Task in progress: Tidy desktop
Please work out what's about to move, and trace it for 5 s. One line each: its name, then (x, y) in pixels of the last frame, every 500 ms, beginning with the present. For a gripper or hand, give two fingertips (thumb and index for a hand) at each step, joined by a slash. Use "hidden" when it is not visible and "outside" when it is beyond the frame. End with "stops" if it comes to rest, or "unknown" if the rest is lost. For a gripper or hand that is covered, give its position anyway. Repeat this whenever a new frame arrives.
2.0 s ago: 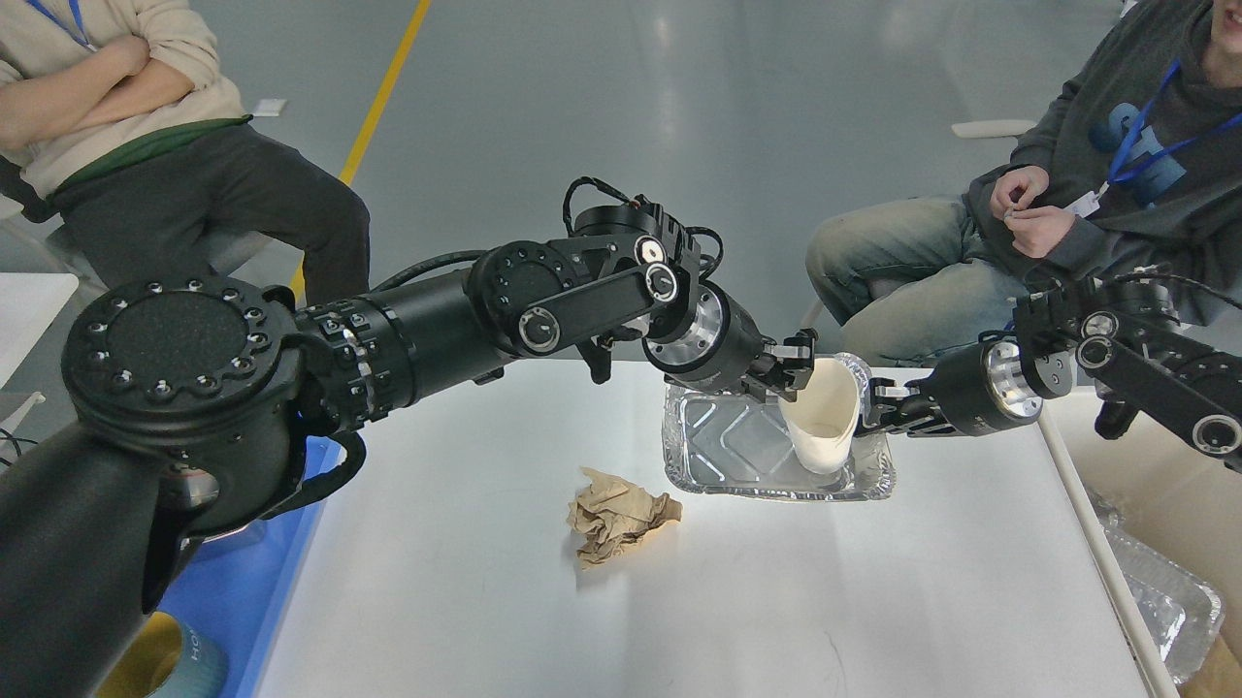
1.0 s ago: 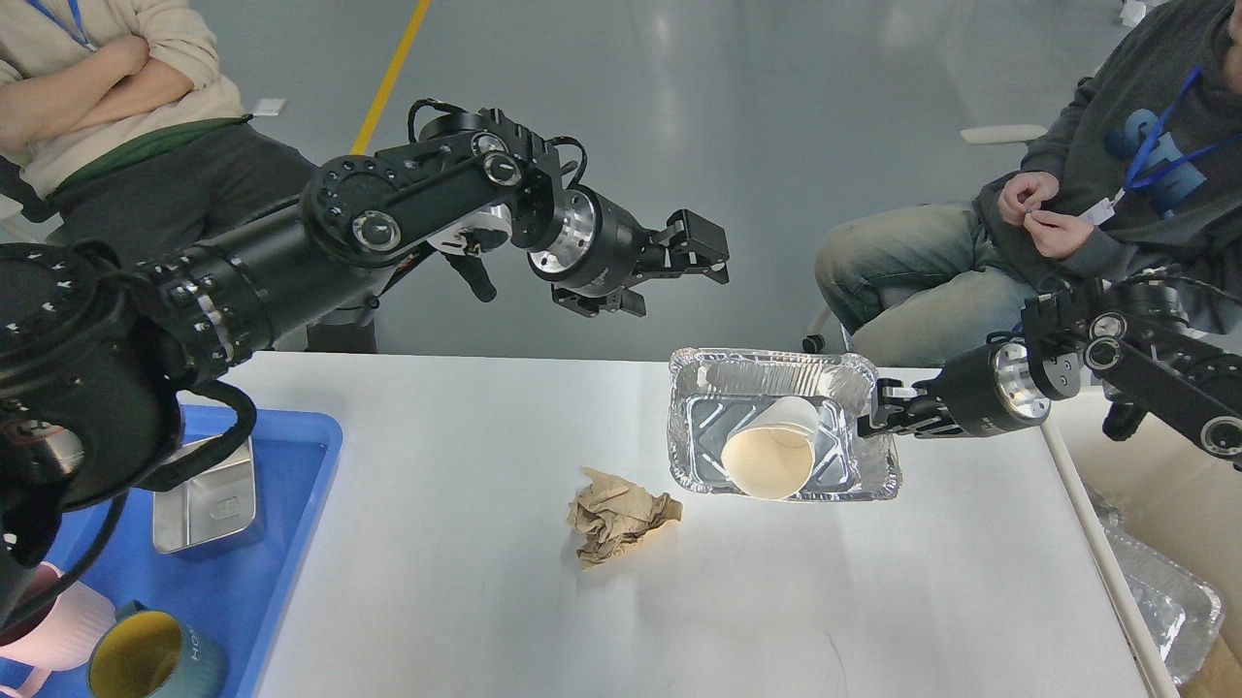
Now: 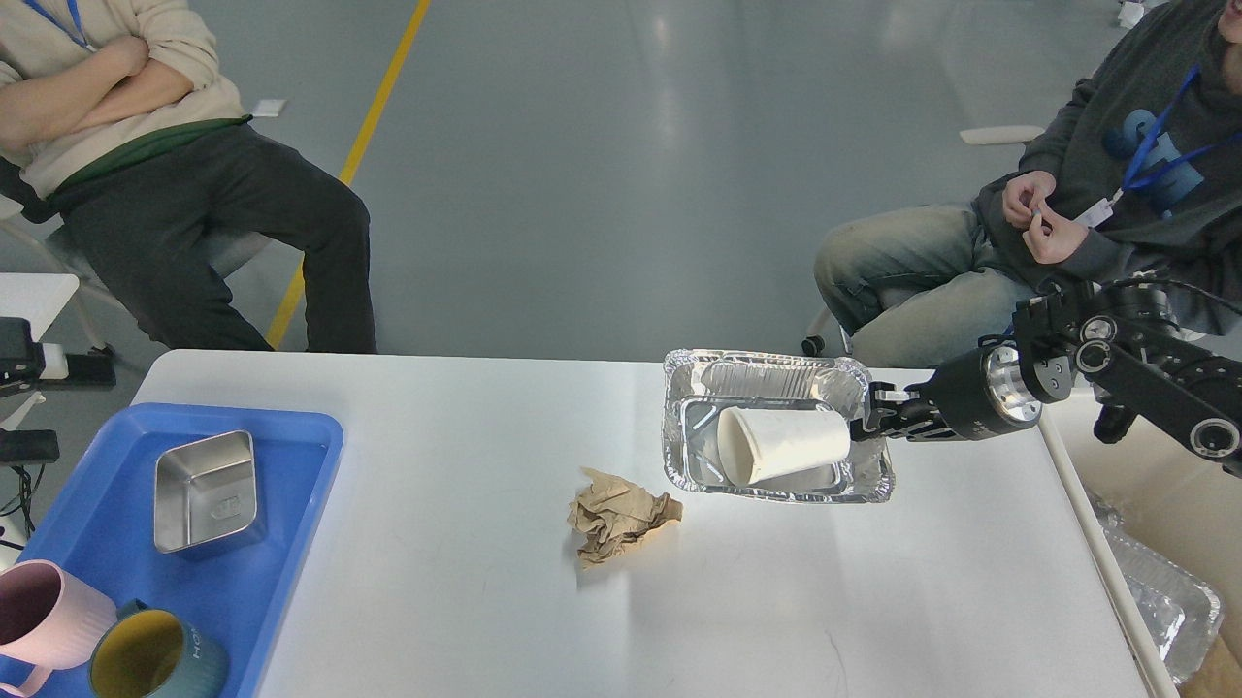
white paper cup: (782, 444) (783, 441) (787, 431) (793, 434) (796, 434) (796, 435) (797, 436) (798, 436) (796, 434) (805, 438) (815, 438)
aluminium foil tray: (778, 427) (780, 424) (787, 413) (793, 413) (796, 413) stops
crumpled brown paper: (621, 516) (621, 516) (621, 516) (621, 516) (623, 516) (622, 515) (614, 508) (603, 504) (569, 462) (371, 310) (395, 217)
hand on the right: (1042, 204)/(1030, 217) (1034, 212)/(1015, 226) (1030, 212)/(1005, 231) (1034, 216)/(1000, 233) (1045, 199)/(1017, 214) (1030, 214)/(1017, 223) (1030, 215)/(1018, 224) (1030, 211)/(1017, 221) (1032, 209)/(1023, 219) (1031, 215)/(1017, 225) (1042, 209)/(1030, 219)
robot's left gripper: (115, 367)/(62, 436) (276, 328)/(218, 382) (549, 473)/(482, 483) (596, 493)/(529, 494) (622, 484)/(555, 484) (639, 507)/(574, 501) (624, 499)/(577, 494) (596, 498)/(595, 498) (580, 458)/(579, 458) (367, 285)/(365, 285) (418, 195)/(416, 195)
robot's right gripper: (843, 426)/(843, 426) (844, 424)/(844, 424) (857, 413)/(857, 413) (859, 412)/(859, 412) (865, 413)/(865, 413) (866, 414)/(866, 414) (868, 418)/(868, 418) (866, 417)/(866, 417) (864, 415)/(864, 415) (865, 416)/(865, 416) (875, 413)/(875, 413)

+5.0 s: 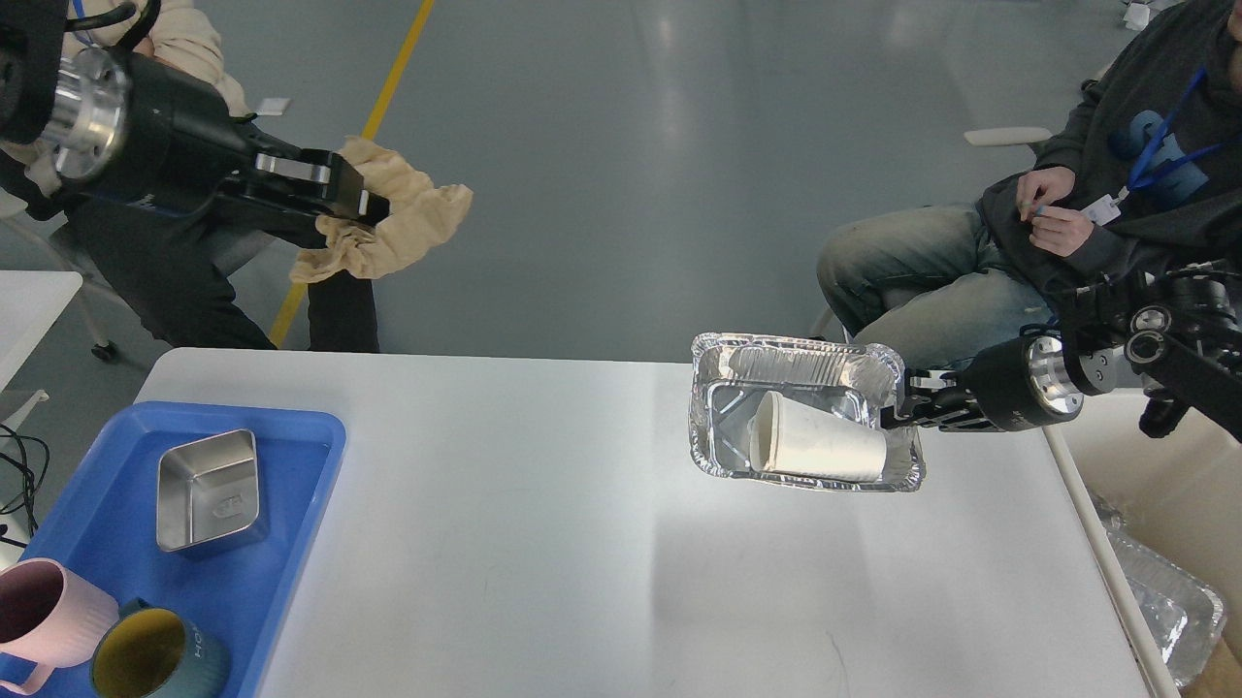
white paper cup: (815, 438) (817, 432) (825, 434) (825, 434) (827, 437) (829, 440) (830, 443) (827, 450) (878, 451) (969, 441) (1117, 465)
aluminium foil tray: (805, 413) (811, 407) (819, 411) (817, 411) (819, 413) (822, 414) (823, 416) (821, 421) (873, 422) (967, 414) (1129, 448)
crumpled brown paper: (386, 215) (739, 269) (789, 335) (790, 353) (793, 353) (796, 353) (797, 355) (792, 366) (846, 370) (943, 362) (1123, 395)
robot's left gripper: (409, 196)/(407, 195) (743, 258)/(740, 257) (784, 319)/(773, 319) (812, 325)/(734, 328) (829, 311)/(745, 319) (767, 243)/(687, 261) (498, 156)/(456, 215) (398, 298)/(401, 373) (410, 327)/(423, 402) (398, 302)/(420, 376) (381, 281)/(415, 354)
robot's right gripper: (875, 413)/(875, 413) (880, 410)/(880, 410) (889, 409)/(889, 409) (886, 409)/(886, 409) (889, 410)/(889, 410) (890, 410)/(890, 410) (893, 415)/(893, 415) (891, 420)/(891, 420) (899, 430)/(899, 430) (1021, 421)/(1021, 421) (1226, 479)/(1226, 479)

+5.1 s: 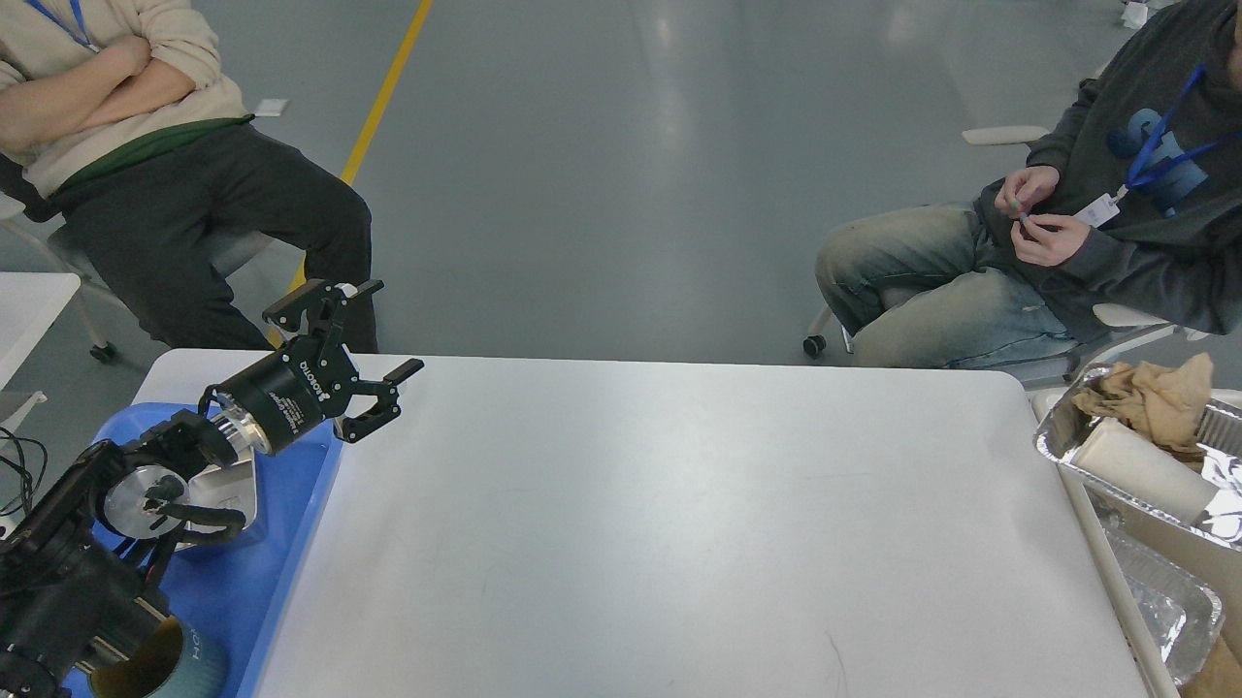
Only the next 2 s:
white paper cup: (1141, 469) (1216, 488) (1215, 529) (1193, 554) hidden
aluminium foil tray: (1155, 454) (1240, 485) (1234, 537) (1201, 579) (1164, 593)
crumpled brown paper: (1153, 401) (1240, 426) hidden (1216, 550) (1165, 595)
robot's left gripper: (383, 282)/(418, 354) (404, 294)/(439, 365) (406, 302)/(440, 373) (405, 302)/(440, 373) (397, 294)/(433, 365)
robot's right gripper: outside outside outside outside (1203, 336)/(1162, 408)

